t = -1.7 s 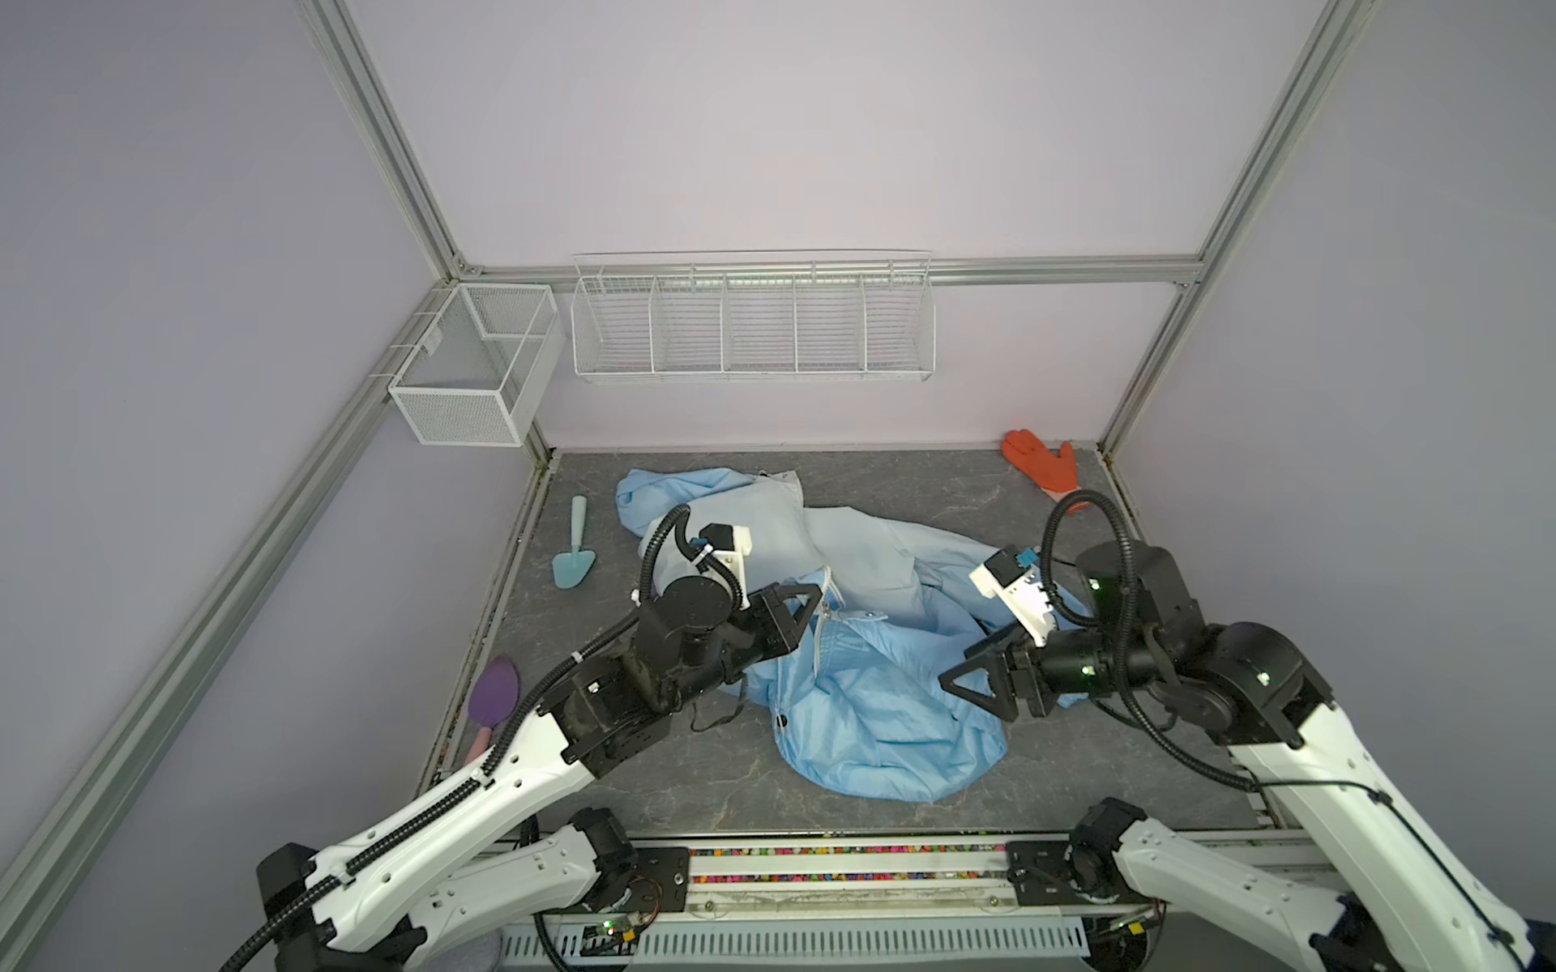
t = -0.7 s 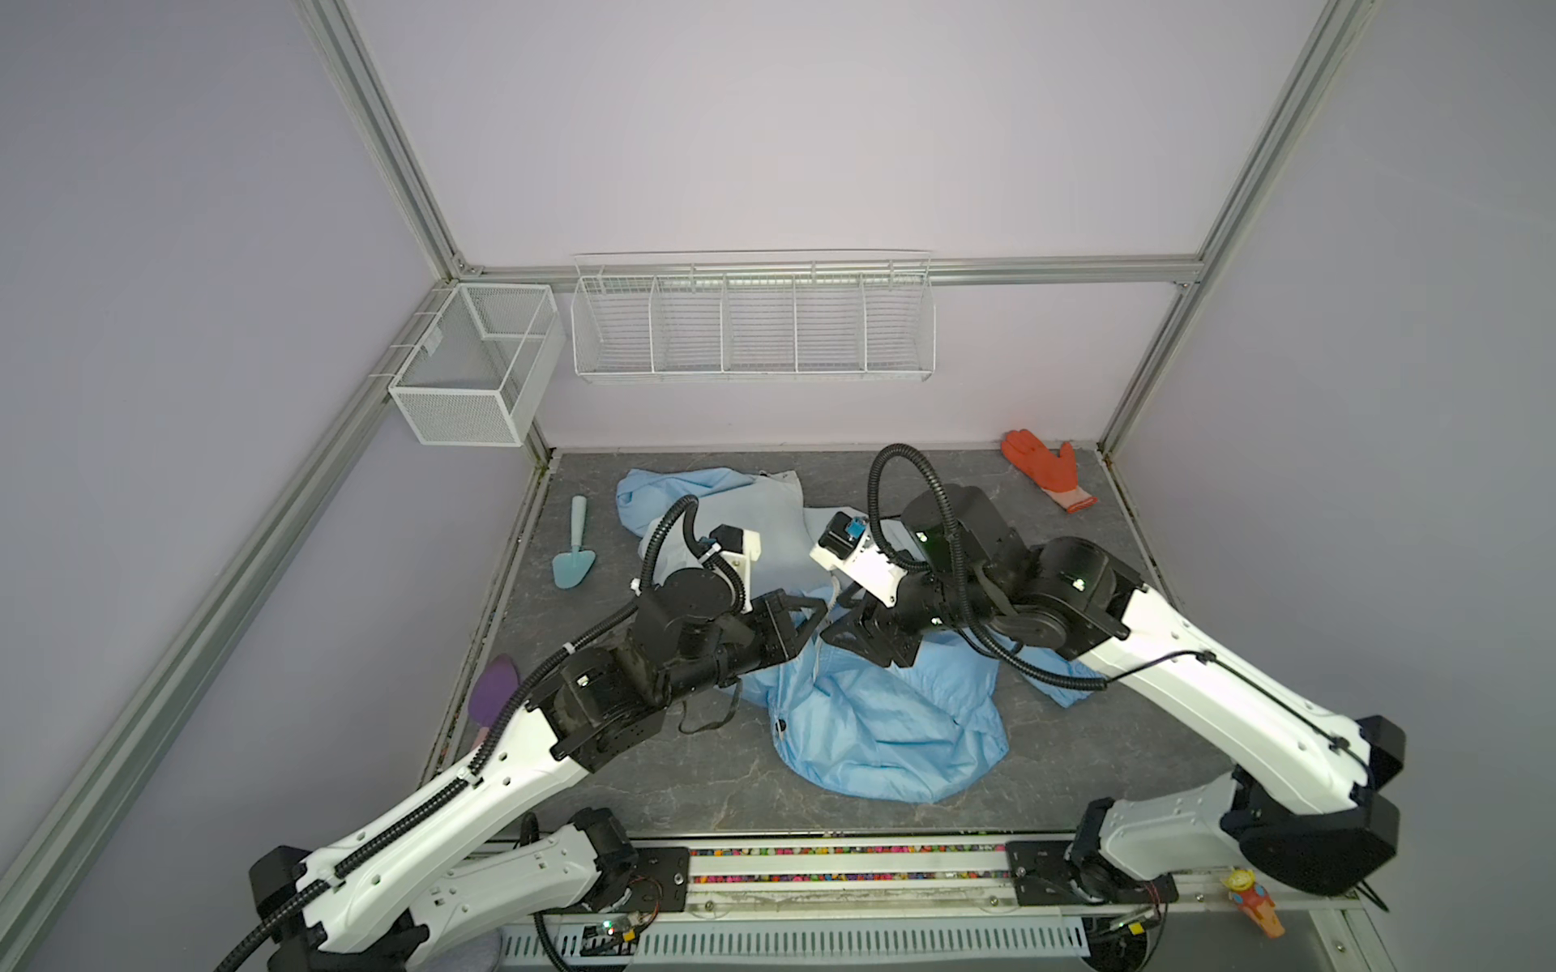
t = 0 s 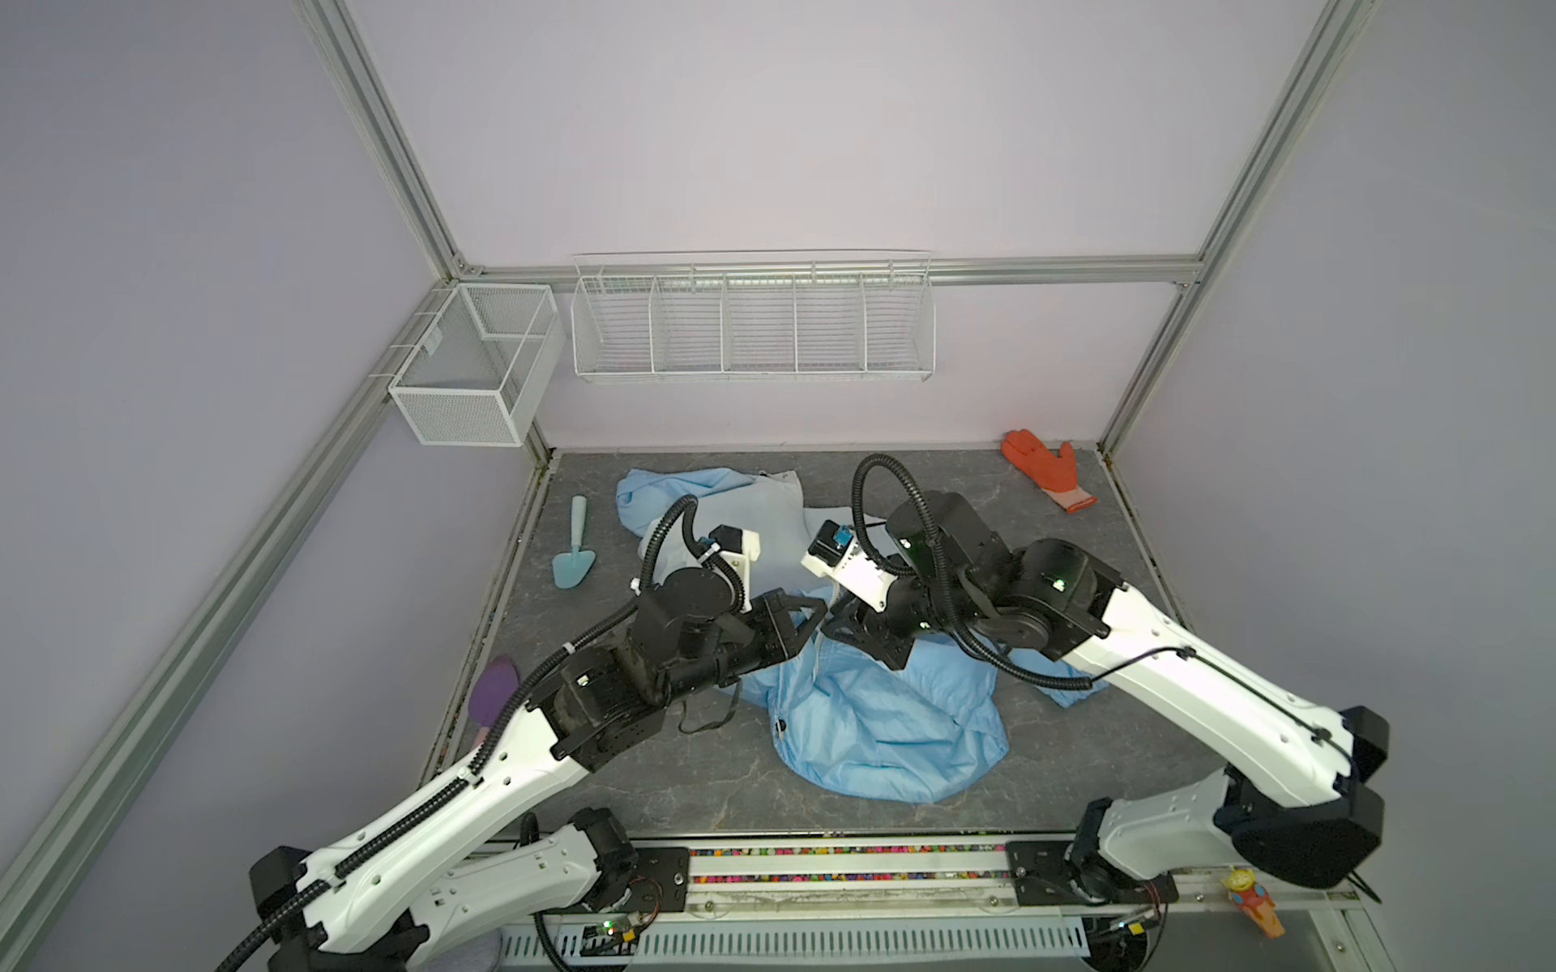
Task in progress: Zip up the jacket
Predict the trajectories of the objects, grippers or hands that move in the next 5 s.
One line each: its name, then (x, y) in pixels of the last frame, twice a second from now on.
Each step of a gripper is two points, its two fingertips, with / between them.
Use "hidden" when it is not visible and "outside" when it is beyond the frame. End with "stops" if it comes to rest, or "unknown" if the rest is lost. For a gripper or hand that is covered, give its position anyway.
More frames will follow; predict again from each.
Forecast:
robot's left gripper: (820, 609)/(822, 608) (820, 608)/(822, 607) (819, 608)/(822, 607) (819, 605)/(822, 604) (815, 610)/(818, 609) (791, 613)/(814, 602) (770, 648)/(787, 630) (752, 685)/(766, 665) (765, 689)/(778, 666) (755, 683)/(764, 662) (753, 683)/(760, 665)
robot's right gripper: (825, 631)/(834, 613) (830, 630)/(835, 618) (834, 623)/(835, 620) (840, 611)/(842, 608) (838, 617)/(839, 614) (837, 610)/(839, 607) (813, 630)/(815, 627) (786, 655)/(788, 653) (782, 663)/(783, 661) (777, 672)/(779, 670) (772, 680)/(774, 678)

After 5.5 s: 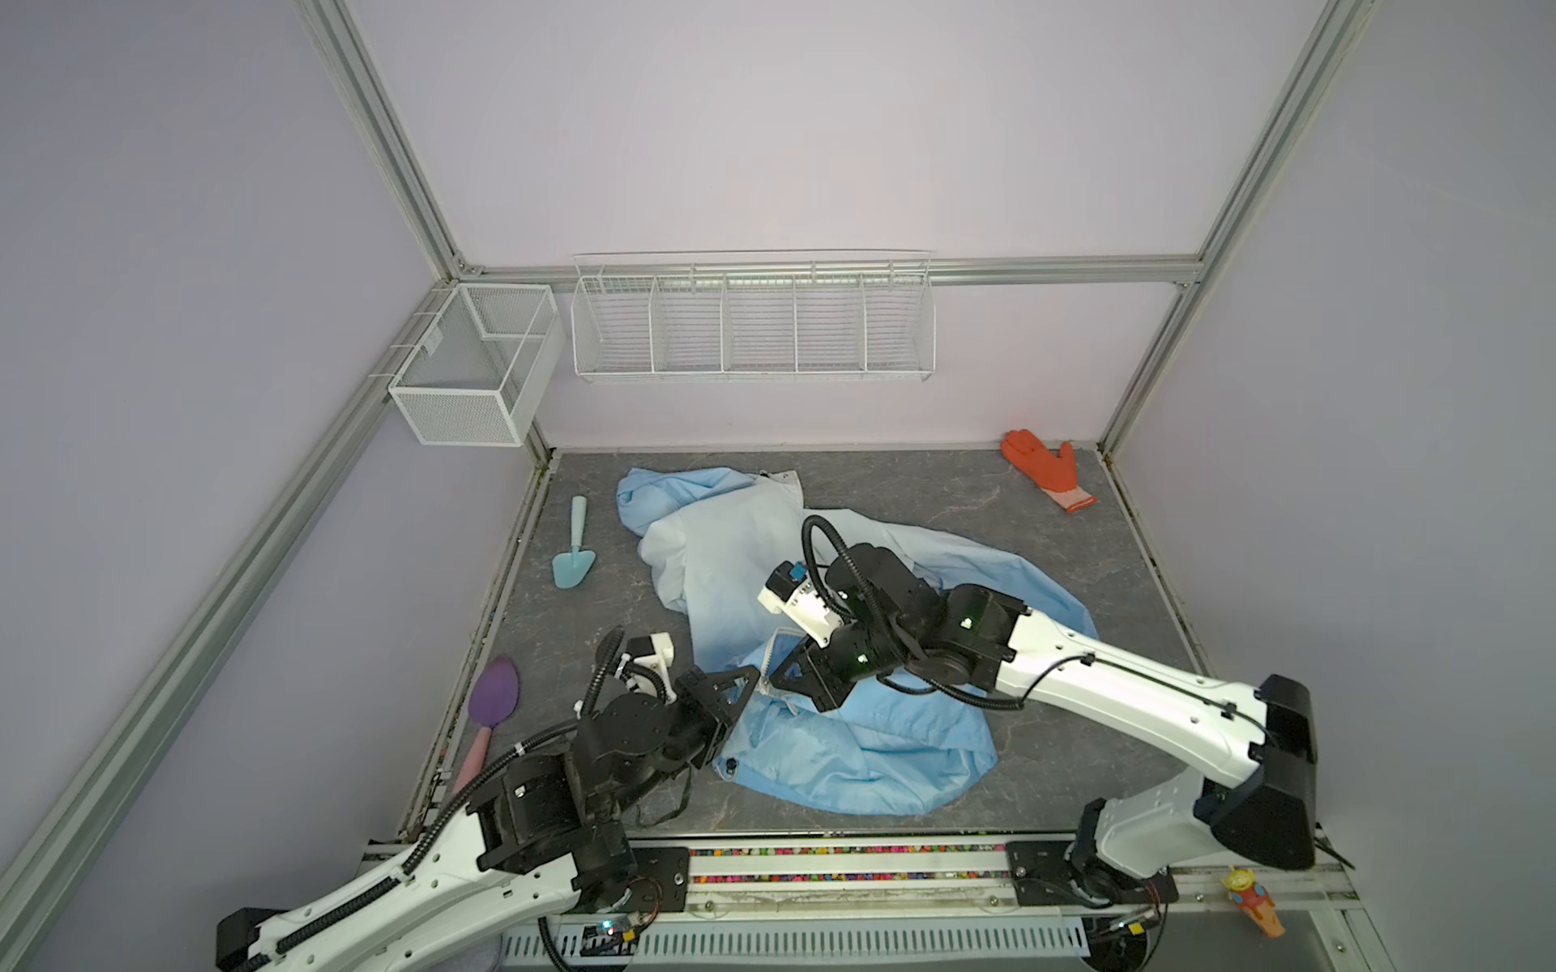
blue and white jacket: (844, 637) (845, 637) (845, 637) (844, 637) (844, 637) (845, 637) (846, 637) (847, 638) (848, 639) (849, 625) (851, 603)
robot's left gripper: (756, 675)/(757, 673) (771, 686)/(773, 684) (769, 685)/(770, 683) (762, 687)/(763, 685) (762, 687)/(764, 685) (764, 687)/(765, 685) (764, 686)/(769, 679) (737, 714)/(750, 694) (732, 778)/(734, 774) (742, 748)/(744, 746) (738, 691)/(742, 685)
robot's right gripper: (772, 682)/(774, 680) (785, 670)/(787, 668) (783, 670)/(784, 668) (775, 681)/(777, 679) (772, 688)/(775, 684) (777, 682)/(779, 680) (780, 677)/(783, 674) (768, 708)/(771, 706) (782, 742)/(784, 741) (796, 710)/(799, 709) (828, 658)/(830, 657)

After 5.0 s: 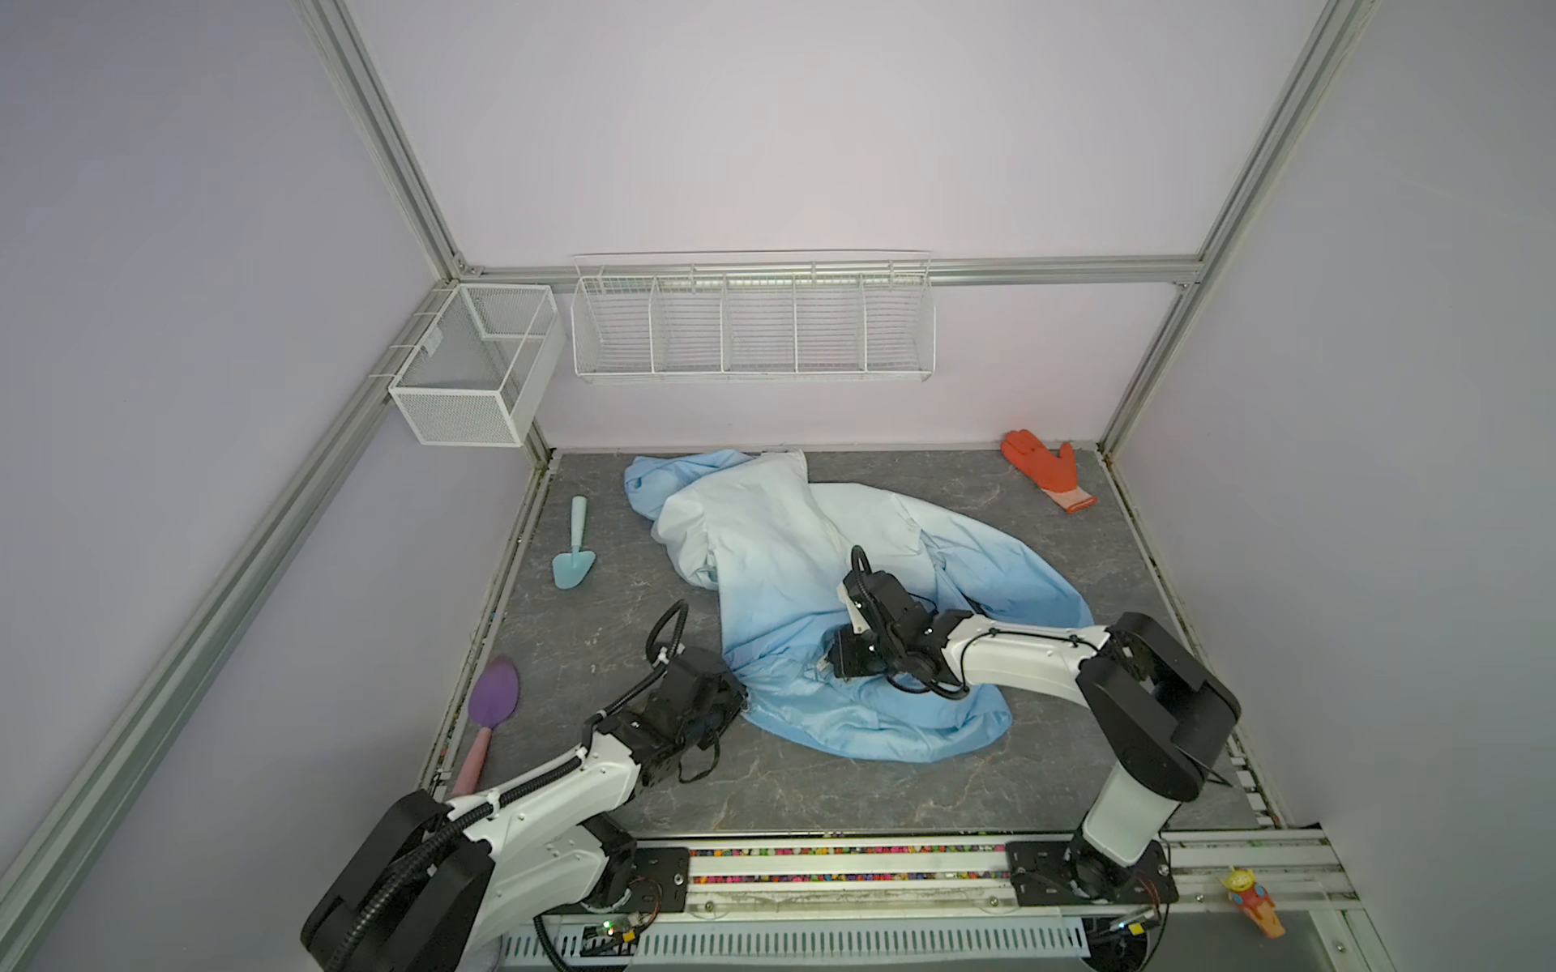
robot's left gripper: (738, 691)/(742, 685) (727, 660)/(750, 626) (772, 678)/(792, 657) (790, 683)/(811, 662) (790, 673)/(809, 655) (798, 661)/(813, 648) (799, 658)/(805, 654) (805, 657)/(807, 656) (806, 658)/(808, 656) (800, 661)/(813, 650) (794, 671)/(810, 656)

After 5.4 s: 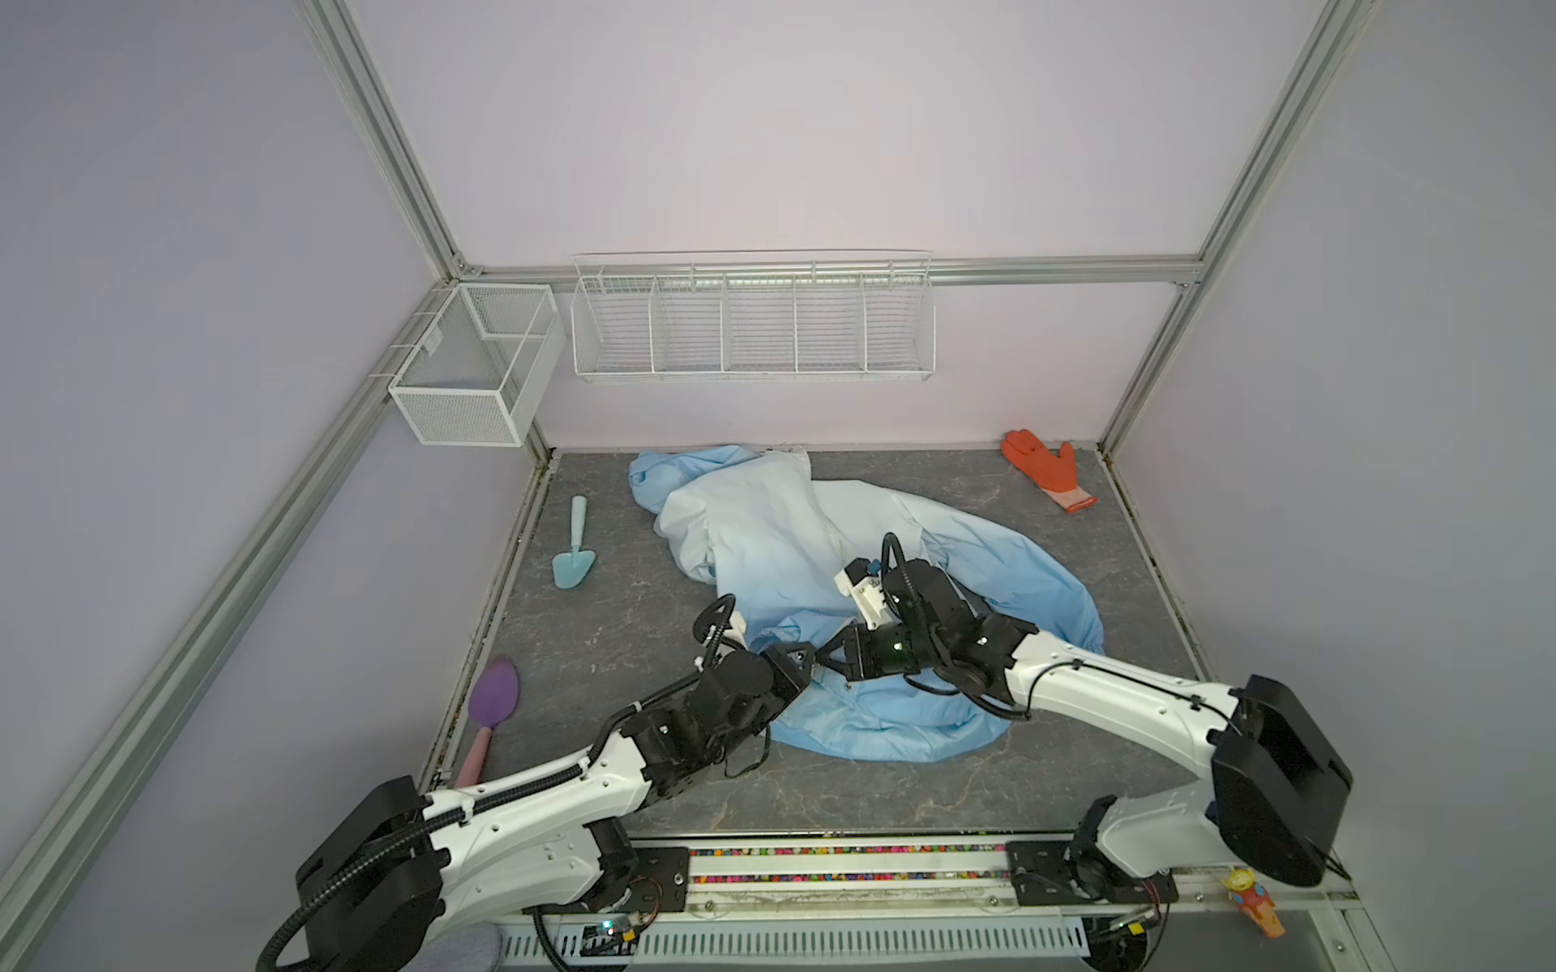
robot's left gripper: (799, 661)/(811, 648) (806, 657)/(808, 655) (805, 655)/(807, 653) (805, 653)/(806, 651) (804, 653)/(806, 651) (804, 653)/(806, 651) (804, 653)/(806, 652) (804, 654)/(806, 653) (803, 656)/(804, 655) (801, 659)/(803, 657) (772, 664)/(774, 662)
robot's right gripper: (814, 658)/(817, 658) (814, 668)/(817, 668) (809, 668)/(815, 668) (810, 669)/(815, 668) (810, 668)/(815, 668) (810, 669)/(815, 669) (811, 672)/(817, 671) (810, 675)/(815, 674) (812, 674)/(814, 674) (827, 658)/(829, 657) (837, 632)/(839, 631)

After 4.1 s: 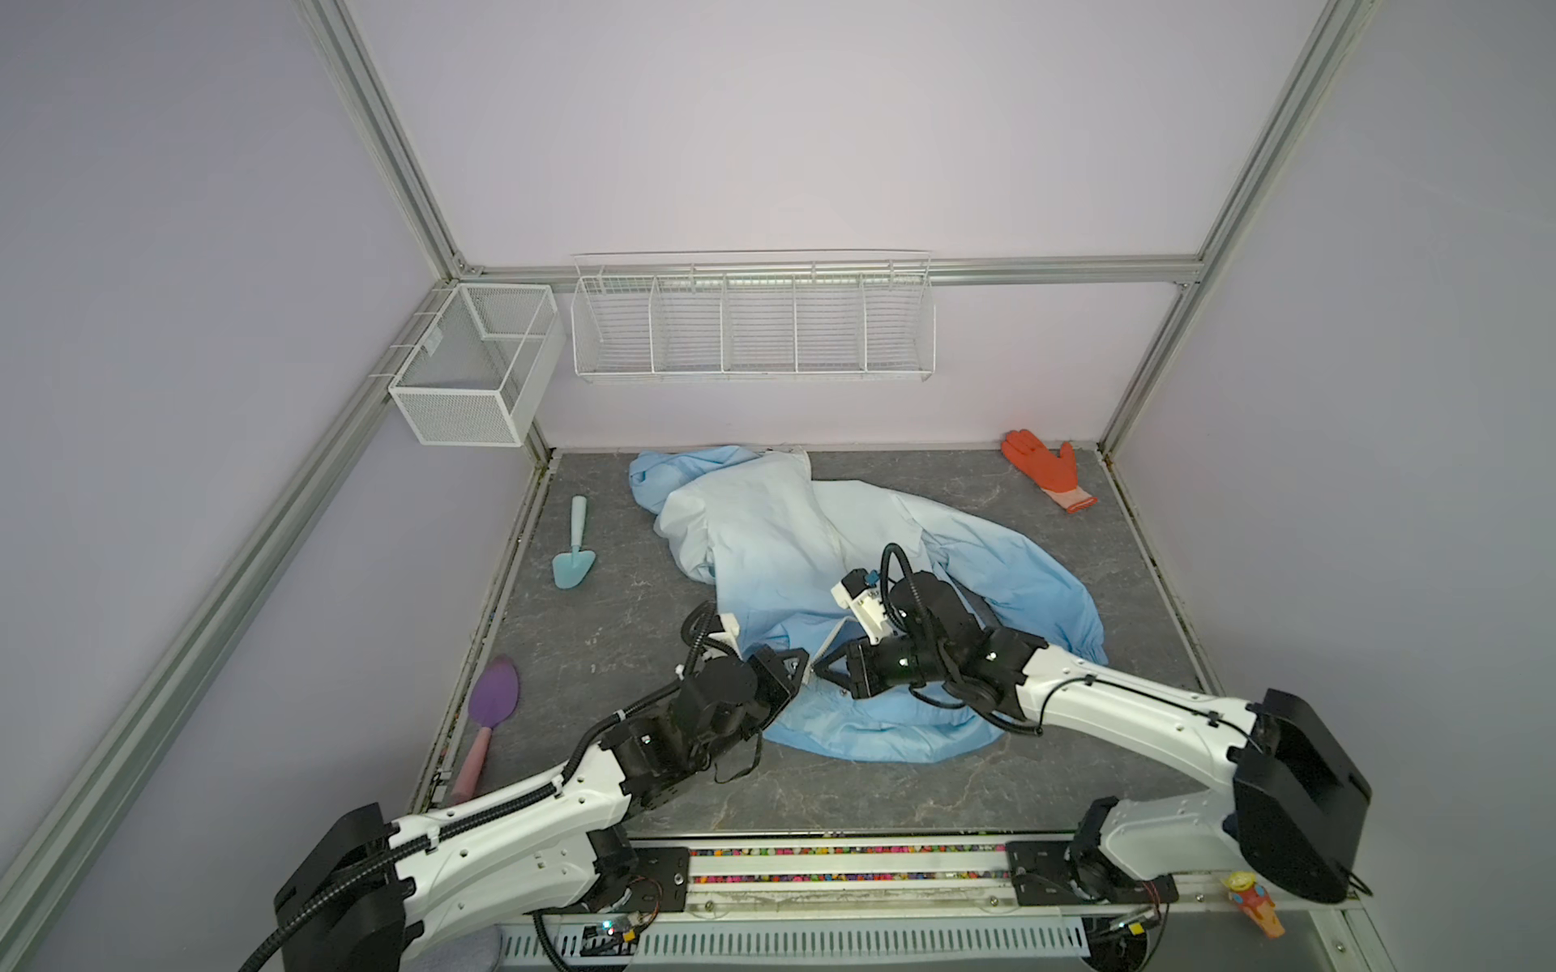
blue and white jacket: (856, 600) (845, 605) (833, 611) (819, 615) (793, 617) (793, 617) (808, 618) (848, 621) stops
robot's left gripper: (803, 656)/(804, 655) (800, 660)/(802, 658) (758, 663)/(760, 661) (700, 566)/(703, 565) (702, 555)/(705, 554) (697, 607)/(699, 605) (700, 620)/(702, 619) (699, 541)/(702, 541) (707, 611)/(710, 610) (701, 676)/(719, 661) (715, 689)/(735, 666)
robot's right gripper: (816, 669)/(818, 669) (827, 655)/(830, 654) (836, 618)/(838, 617) (904, 530)/(906, 530) (883, 550)/(896, 550) (850, 594)/(891, 604) (845, 556)/(847, 557) (967, 558)/(968, 559) (962, 624)/(994, 639) (849, 614)/(883, 614) (821, 626)/(857, 626)

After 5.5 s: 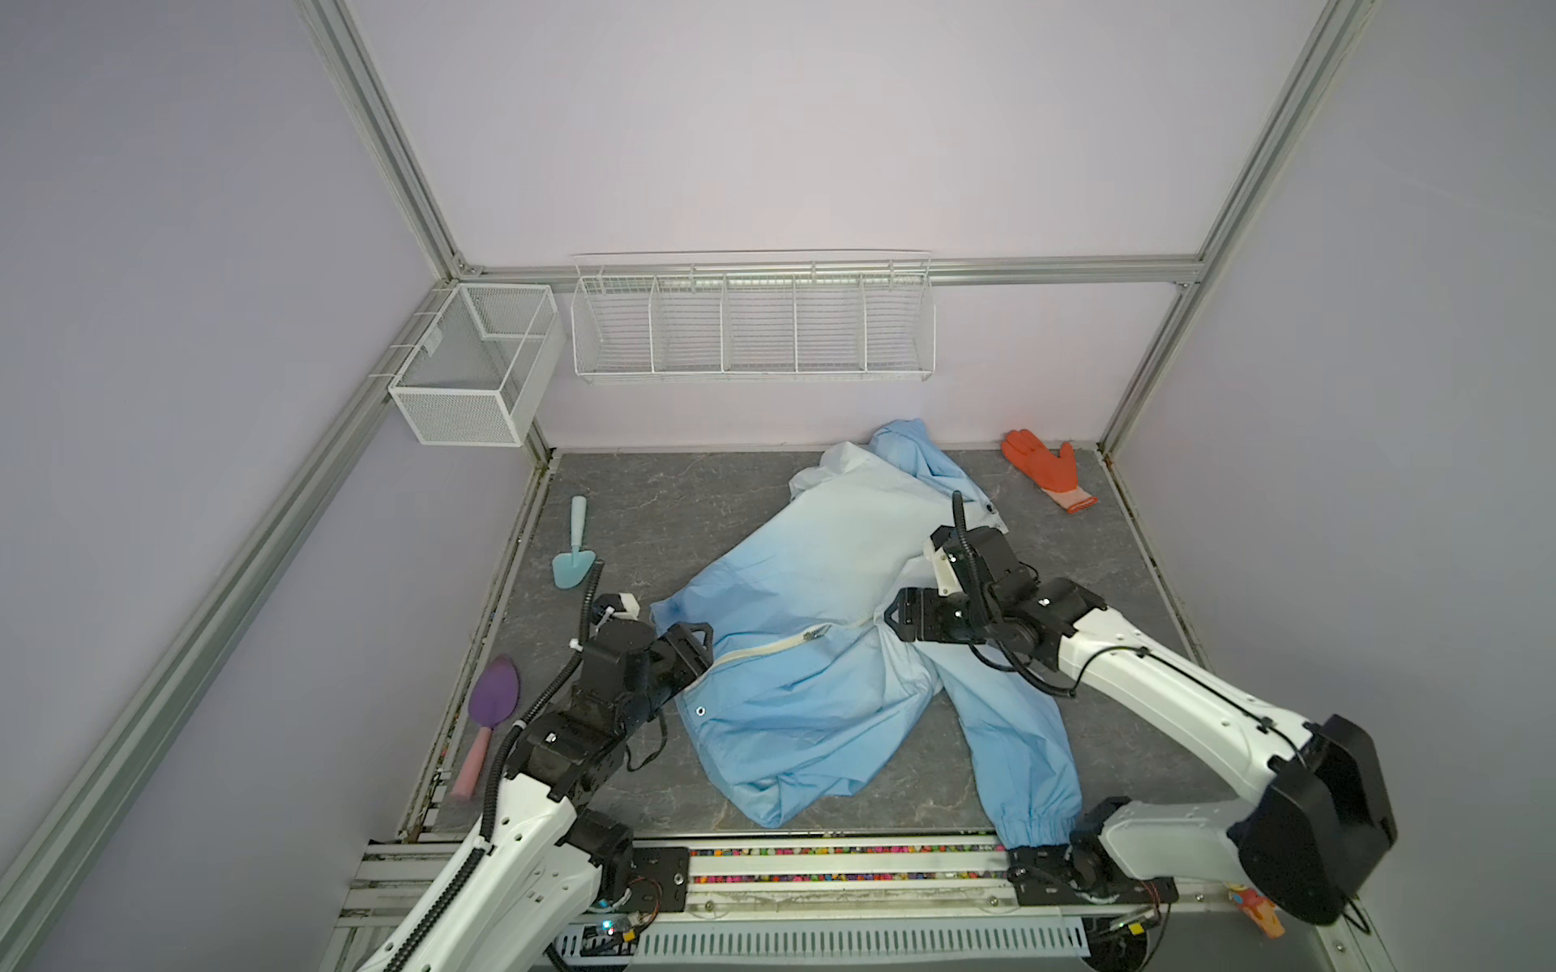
robot's left gripper: (677, 655)/(708, 630) (688, 616)/(729, 604) (752, 616)/(797, 628) (757, 634)/(796, 648) (767, 644)/(779, 648) stops
robot's right gripper: (886, 616)/(930, 619) (866, 609)/(902, 606) (816, 631)/(846, 633) (800, 629)/(825, 633) (788, 624)/(809, 628) (789, 635)/(807, 639) stops

